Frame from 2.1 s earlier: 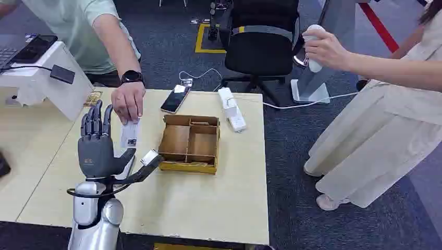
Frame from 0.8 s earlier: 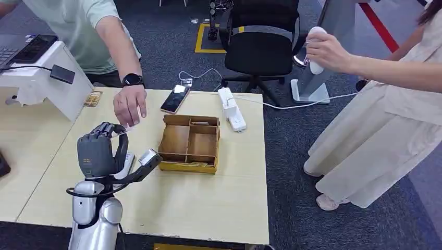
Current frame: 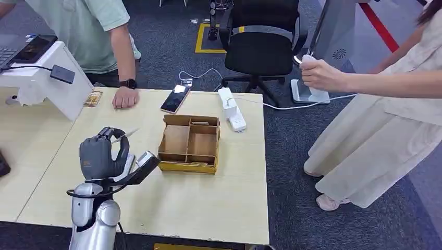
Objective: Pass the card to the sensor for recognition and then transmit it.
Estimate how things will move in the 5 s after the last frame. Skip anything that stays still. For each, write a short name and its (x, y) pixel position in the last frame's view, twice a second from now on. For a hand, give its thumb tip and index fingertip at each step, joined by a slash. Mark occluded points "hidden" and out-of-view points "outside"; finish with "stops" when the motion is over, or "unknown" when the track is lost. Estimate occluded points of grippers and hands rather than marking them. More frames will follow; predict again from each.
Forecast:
white printed card: (125, 136) (129, 153) (124, 160) (121, 159) (121, 155) (123, 156) (129, 163) (137, 167) (131, 162) (123, 162) (117, 164)
white handheld controller: (312, 75) (311, 87) (310, 83) (308, 79) (306, 79) (307, 84) (310, 77) (308, 70) (306, 81) (309, 89) (308, 87)
five-fingered robot hand: (124, 138)/(122, 132) (129, 155)/(124, 148) (124, 162)/(119, 155) (120, 161)/(115, 154) (120, 158)/(114, 151) (123, 160)/(116, 153) (127, 166)/(121, 159) (131, 171)/(126, 162) (128, 165)/(121, 157) (122, 165)/(115, 158) (115, 167)/(109, 160)
human hand on the right: (309, 60)/(300, 66) (307, 72)/(297, 78) (308, 67)/(294, 75) (308, 62)/(292, 72) (305, 63)/(290, 74) (305, 70)/(291, 80) (311, 62)/(296, 72) (309, 55)/(294, 65) (304, 66)/(289, 77) (309, 73)/(294, 84) (307, 72)/(292, 83)

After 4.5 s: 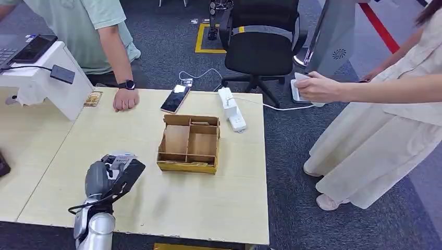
white printed card: (123, 162) (117, 164) (111, 165) (106, 167) (110, 167) (112, 167) (110, 166) (106, 169) (101, 172) (102, 172) (102, 162)
white handheld controller: (309, 89) (308, 87) (307, 85) (305, 84) (303, 86) (300, 86) (299, 92) (300, 99) (302, 100) (299, 87) (297, 67)
five-fingered robot hand: (122, 165)/(115, 158) (115, 167)/(109, 160) (108, 169)/(102, 162) (103, 171)/(98, 163) (106, 171)/(101, 164) (108, 171)/(103, 164) (106, 170)/(102, 162) (102, 173)/(96, 166) (97, 177)/(91, 170) (98, 177)/(93, 170) (99, 167)/(93, 160)
human hand on the right: (309, 73)/(294, 84) (307, 72)/(292, 83) (305, 70)/(290, 82) (302, 70)/(288, 81) (297, 73)/(285, 84) (292, 74)/(282, 86) (290, 83)/(281, 96) (289, 93)/(282, 106) (290, 92)/(284, 106) (291, 77)/(282, 90) (294, 54)/(282, 66)

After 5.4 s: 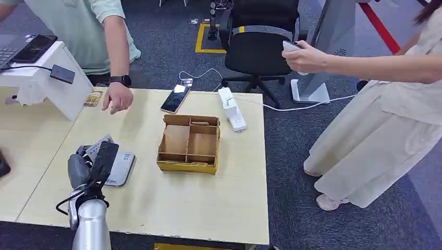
white printed card: (99, 147) (98, 139) (95, 125) (97, 113) (104, 102) (107, 98) stops
white handheld controller: (296, 57) (295, 37) (302, 28) (307, 29) (311, 38) (317, 55) (326, 74) (334, 77) (332, 73) (327, 64) (325, 60)
five-fingered robot hand: (96, 153)/(90, 147) (95, 145)/(89, 139) (95, 131)/(87, 124) (102, 128)/(84, 112) (115, 131)/(82, 101) (122, 137)/(90, 101) (126, 148)/(106, 111) (136, 169)/(124, 131) (149, 184)/(146, 147) (162, 194)/(164, 158) (165, 189)/(169, 152)
human hand with watch on the left: (104, 109)/(112, 113) (91, 114)/(110, 122) (99, 110)/(107, 117) (104, 104)/(110, 110) (109, 96)/(117, 102) (113, 99)/(121, 106) (115, 108)/(123, 115) stops
human hand on the right: (296, 42)/(282, 53) (300, 22)/(282, 31) (309, 12)/(288, 17) (313, 11)/(294, 15) (313, 18)/(299, 22) (317, 35)/(307, 39) (325, 55)/(315, 59) (333, 59)/(324, 63) (332, 56)/(324, 60) (328, 46)/(320, 50) (325, 43)/(318, 47)

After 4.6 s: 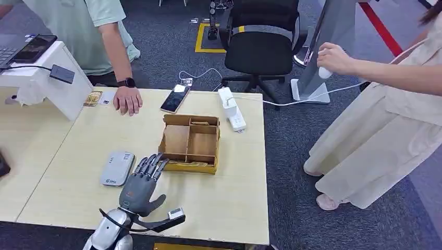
white handheld controller: (326, 61) (324, 60) (321, 57) (317, 54) (315, 53) (315, 54) (319, 49) (319, 48) (314, 52) (310, 59) (309, 63)
five-fingered robot hand: (164, 196)/(168, 160) (165, 187)/(169, 150) (166, 181)/(170, 145) (169, 181)/(172, 144) (170, 177)/(173, 141) (171, 176)/(174, 140) (172, 176)/(174, 140) (175, 177)/(177, 140) (176, 176)/(178, 139) (174, 175)/(176, 138) (169, 175)/(170, 138)
human hand on the right: (327, 44)/(319, 48) (325, 43)/(317, 47) (322, 41)/(315, 45) (318, 38)/(311, 42) (317, 37)/(309, 41) (316, 38)/(309, 42) (322, 32)/(315, 37) (321, 31)/(314, 35) (316, 36)/(309, 40) (311, 43)/(303, 47) (309, 47)/(301, 52)

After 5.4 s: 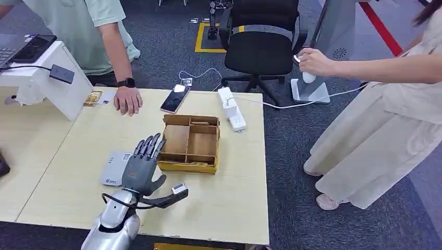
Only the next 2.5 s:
thin card: (168, 154) (168, 154) (164, 164) (166, 164) (158, 149) (143, 128)
white handheld controller: (308, 66) (309, 66) (311, 64) (309, 50) (306, 27) (300, 18)
five-fingered robot hand: (165, 175)/(166, 139) (164, 176)/(164, 142) (162, 167)/(162, 160) (164, 167)/(163, 160) (157, 152)/(157, 145) (142, 131)/(142, 125)
human hand with watch on the left: (115, 108)/(123, 115) (115, 108)/(123, 115) (115, 108)/(123, 115) (115, 108)/(123, 115) (115, 108)/(123, 115) (124, 88)/(126, 96)
human hand on the right: (307, 50)/(299, 54) (309, 50)/(302, 54) (312, 48)/(305, 52) (310, 32)/(303, 37) (309, 8)/(299, 13) (303, 0)/(293, 3)

